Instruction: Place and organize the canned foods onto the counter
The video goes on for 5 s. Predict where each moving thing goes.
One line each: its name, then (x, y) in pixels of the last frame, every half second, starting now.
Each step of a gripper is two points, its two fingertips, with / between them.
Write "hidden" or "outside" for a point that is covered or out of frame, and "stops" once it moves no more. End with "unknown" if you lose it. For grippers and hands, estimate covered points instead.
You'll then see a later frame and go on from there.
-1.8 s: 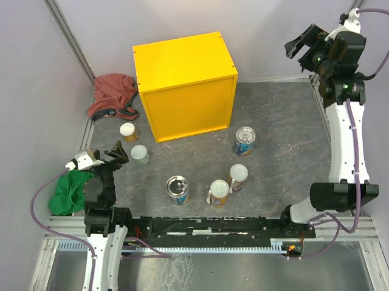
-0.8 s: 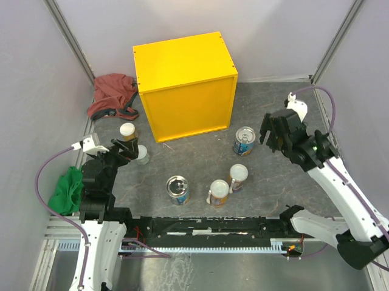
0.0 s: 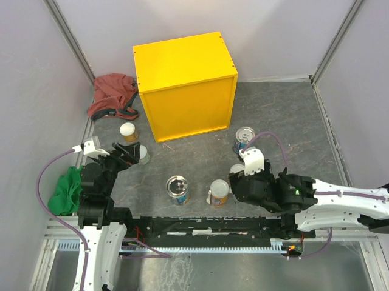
tall colorful can with white lid and spoon: (238, 178) (238, 178) (238, 178) (238, 178) (238, 177) (237, 176) (237, 175) (234, 169) (226, 144) (219, 119) (219, 81)
robot's right gripper: (233, 187)/(256, 178) (233, 187)/(255, 179) (233, 183)/(256, 178) (231, 182)/(253, 178) (230, 179)/(252, 176) (229, 173)/(245, 171) (229, 174)/(245, 170) (226, 166)/(243, 161) (219, 145)/(238, 138) (209, 111)/(229, 105) (211, 73)/(233, 69)

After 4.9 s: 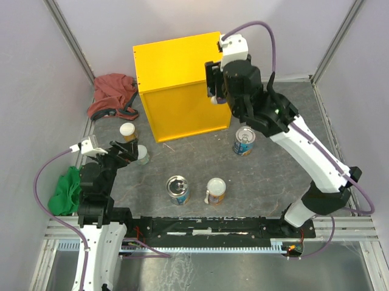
tall colorful can with white lid and spoon: (219, 82) (218, 66) (219, 55) (219, 50) (214, 42) (211, 36) (209, 34) stops
robot's right gripper: (211, 77)/(233, 73) (210, 54)/(231, 51) (211, 49)/(232, 46) (210, 43)/(230, 40) (207, 33)/(226, 31) (202, 26)/(221, 24) (199, 24)/(217, 20) (198, 24)/(217, 19) (197, 39)/(220, 34) (209, 36)/(233, 31) (206, 72)/(232, 64)

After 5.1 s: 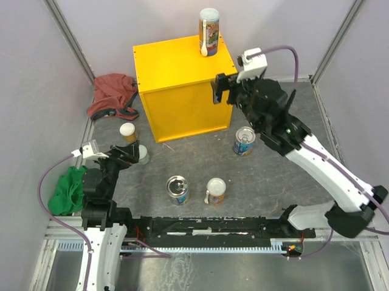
tall orange can with white lid and spoon: (216, 191) (216, 191) (216, 191) (216, 191) (216, 191) (216, 191) (217, 191) (214, 178) (204, 149) (193, 121) (198, 84)
robot's left gripper: (122, 145)/(137, 140) (124, 146)/(139, 141) (125, 147)/(140, 141) (127, 147)/(141, 141) (128, 148)/(143, 142) (130, 148)/(145, 143) (130, 149)/(145, 144) (127, 149)/(143, 143) (126, 149)/(142, 143) (126, 149)/(141, 143) (123, 151)/(139, 144)
robot's right gripper: (212, 81)/(238, 74) (217, 146)/(239, 135) (222, 186)/(240, 170) (220, 201)/(237, 185) (212, 200)/(229, 185) (206, 197)/(222, 182) (208, 196)/(222, 184) (212, 197)/(225, 184) (196, 175)/(210, 161) (185, 124)/(201, 112) (191, 84)/(208, 73)

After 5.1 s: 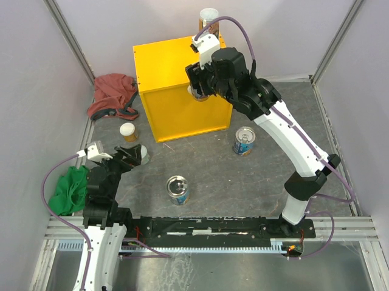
tall orange can with white lid and spoon: (199, 79) (205, 67) (209, 52) (214, 49) (214, 44) (212, 44) (211, 42) (212, 41) (212, 44) stops
robot's right gripper: (192, 82)/(209, 72) (195, 68)/(213, 58) (201, 50)/(221, 41) (205, 48)/(224, 42) (206, 41)/(224, 36) (202, 38)/(221, 34) (203, 36)/(221, 32) (203, 35)/(221, 31) (202, 41)/(220, 36) (201, 49)/(223, 42) (203, 51)/(225, 45)

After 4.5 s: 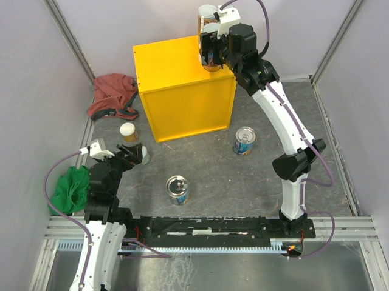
robot's left gripper: (124, 150)/(140, 144) (125, 151)/(140, 145) (125, 152)/(140, 145) (127, 154)/(140, 145) (129, 157)/(141, 148) stops
robot's right gripper: (201, 51)/(223, 44) (204, 51)/(227, 45) (213, 64)/(236, 58) (238, 94)/(262, 91) (241, 136)/(264, 137) (238, 147)/(259, 148) (235, 147)/(256, 148) (236, 143)/(256, 144) (235, 138)/(255, 139) (236, 138)/(255, 139) (236, 143)/(256, 142)

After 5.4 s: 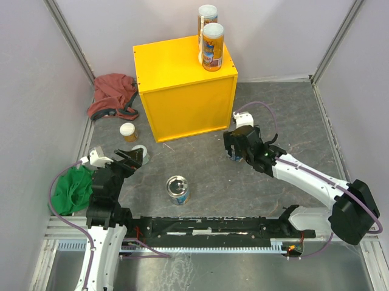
blue soup can with pull tab: (236, 146) (225, 131) (205, 113) (187, 94) (178, 81) (179, 73) (181, 67) (181, 64) stops
robot's right gripper: (229, 146)/(249, 142) (217, 133)/(238, 125) (198, 115)/(220, 104) (179, 95)/(201, 82) (170, 84)/(193, 70) (167, 77)/(190, 64) (172, 66)/(195, 55) (170, 61)/(193, 52) (170, 58)/(193, 49) (169, 58)/(192, 49) (166, 46)/(191, 38)

